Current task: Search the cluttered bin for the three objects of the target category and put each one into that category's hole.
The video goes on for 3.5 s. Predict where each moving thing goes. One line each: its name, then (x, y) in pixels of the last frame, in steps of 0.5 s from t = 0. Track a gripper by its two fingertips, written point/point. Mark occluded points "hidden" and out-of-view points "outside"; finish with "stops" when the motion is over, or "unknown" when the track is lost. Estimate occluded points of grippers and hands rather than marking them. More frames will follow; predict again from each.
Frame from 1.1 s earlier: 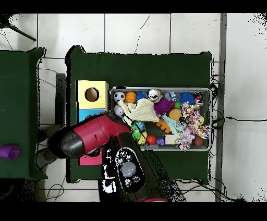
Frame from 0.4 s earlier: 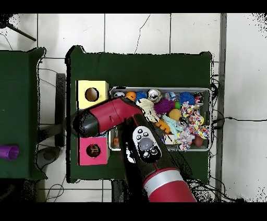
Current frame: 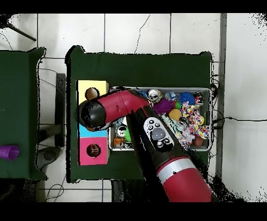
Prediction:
gripper: (98, 116)/(105, 111) (99, 115)/(106, 110) (106, 112)/(112, 107) (118, 110)/(125, 104) (119, 108)/(126, 102) (120, 105)/(126, 99) (121, 100)/(128, 95) (121, 93)/(128, 87)

